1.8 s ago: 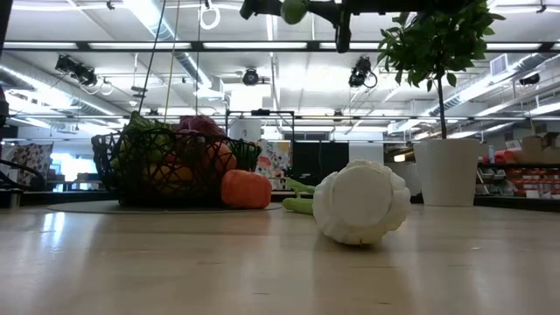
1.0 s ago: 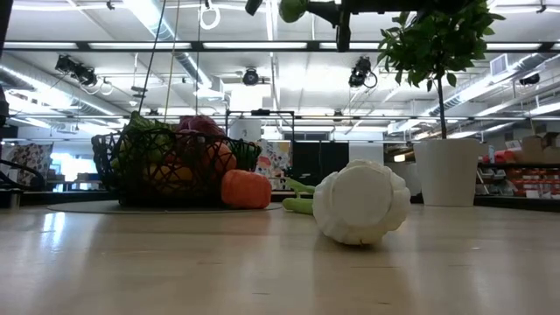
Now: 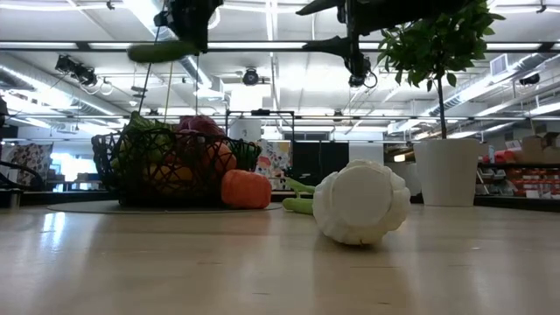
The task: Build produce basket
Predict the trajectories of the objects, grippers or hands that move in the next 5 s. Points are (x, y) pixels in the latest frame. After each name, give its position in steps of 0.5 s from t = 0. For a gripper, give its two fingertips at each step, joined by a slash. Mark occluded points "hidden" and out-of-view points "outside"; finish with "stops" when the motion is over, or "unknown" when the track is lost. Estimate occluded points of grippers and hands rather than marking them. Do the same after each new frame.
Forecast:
light green cucumber: (163, 52) (166, 84) (168, 116) (169, 123) stops
robot's left gripper: (199, 56)/(207, 53) (191, 62)/(204, 59) (173, 34)/(176, 11) outside outside outside outside outside outside outside outside
robot's right gripper: (298, 17)/(303, 48) (299, 19)/(304, 50) (305, 37)/(312, 66) (315, 36)/(320, 68) (315, 36)/(320, 68) (303, 37)/(313, 67) (302, 29)/(314, 61) (303, 23)/(316, 56) (305, 28)/(319, 61) (305, 30)/(318, 63) (306, 36)/(316, 67)

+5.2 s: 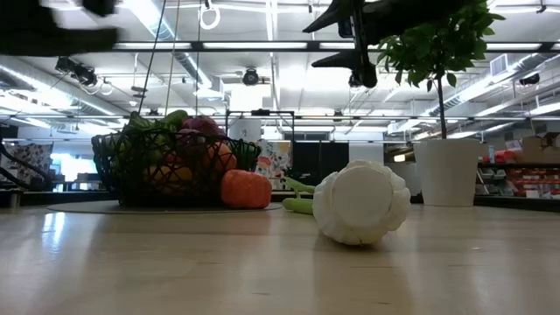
dark green zucchini: (48, 42) (152, 95) (165, 122) stops
robot's left gripper: outside (140, 102)/(149, 99) (160, 117)/(179, 108) (215, 61)/(233, 43) (244, 114)/(255, 97) (267, 136)/(265, 129) (258, 160)/(250, 152) (259, 175)/(244, 170) (263, 175)/(254, 173) (279, 144)/(277, 143) (279, 143)/(273, 141)
robot's right gripper: (305, 35)/(313, 66) (309, 42)/(315, 70) (308, 51)/(317, 77) (337, 88)/(351, 112) (395, 77)/(401, 99) (392, 68)/(405, 89) (395, 64)/(408, 87) (402, 63)/(414, 87) stops

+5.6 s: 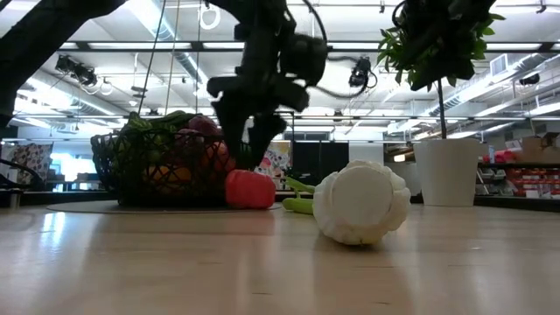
red bell pepper: (250, 189) (242, 188) (235, 188) (257, 153) (270, 121) (250, 106) (240, 114) (228, 119) (226, 119) (221, 133) (218, 143)
robot's left gripper: (258, 163)/(235, 154) (265, 170)/(242, 169) (248, 189)/(222, 189) (249, 187)/(225, 190) (286, 113)/(283, 114) (246, 109)/(258, 110) (232, 117)/(244, 122) (224, 119)/(237, 125) (221, 120)/(231, 125) (219, 122)/(228, 126) (228, 113)/(245, 113)
robot's right gripper: (400, 70)/(412, 90) (400, 69)/(413, 89) (396, 66)/(410, 87) (396, 67)/(410, 87) (396, 68)/(410, 88) (398, 66)/(411, 87) (402, 67)/(415, 88) (403, 68)/(415, 89) (410, 73)/(423, 92) stops

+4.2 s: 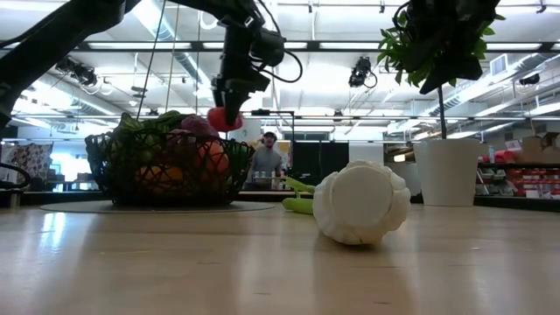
red bell pepper: (225, 119) (218, 143) (218, 143) (218, 143) (218, 143) (218, 143) (218, 143) (218, 143) hidden (218, 143) (218, 143)
white and green celery bunch: (353, 202) (353, 202) (353, 202) (353, 202) (353, 202) (353, 202) (353, 202) (315, 174) (248, 117) (204, 75) (183, 74)
robot's left gripper: (222, 120)/(230, 125) (222, 123)/(235, 124) (235, 109)/(256, 106) (264, 83)/(311, 62) (285, 97)/(358, 65) (307, 178)/(392, 139) (319, 228)/(407, 196) (324, 217)/(353, 209) (247, 100)/(260, 95) (190, 61)/(199, 59) (176, 78)/(189, 77)
robot's right gripper: (409, 74)/(422, 93) (408, 76)/(421, 94) (414, 80)/(426, 97) (445, 81)/(455, 100) (476, 61)/(485, 86) outside outside outside (542, 38)/(546, 68) (475, 43)/(483, 68) (461, 45)/(471, 69)

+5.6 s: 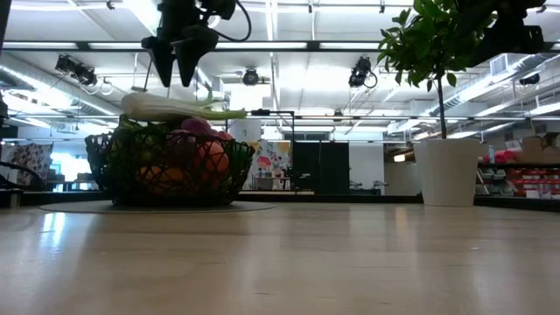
robot's left gripper: (167, 87)/(186, 87) (176, 86)/(194, 83) (208, 96)/(222, 90) (197, 99)/(209, 94) outside outside outside (147, 26)/(147, 26) (145, 35)/(144, 33) (144, 84)/(143, 83) (145, 80)/(144, 79)
robot's right gripper: (455, 43)/(468, 67) (425, 45)/(441, 67) (400, 47)/(417, 70) (396, 51)/(413, 74) outside/(357, 3) outside (411, 34)/(411, 35) (412, 60)/(412, 61) (411, 80)/(411, 80) (425, 105)/(424, 105) (439, 143)/(438, 144)

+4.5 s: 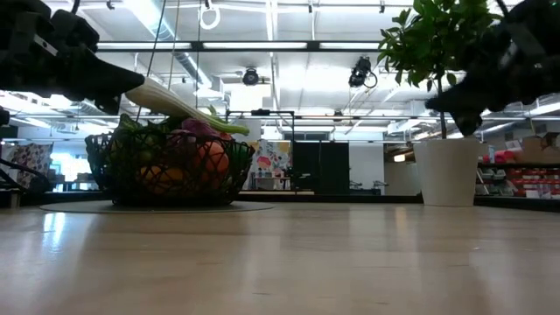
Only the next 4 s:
robot's right gripper: (425, 105)/(424, 105) (439, 143)/(438, 144) (439, 143)/(438, 144) (436, 110)/(435, 111) (433, 87)/(432, 89) stops

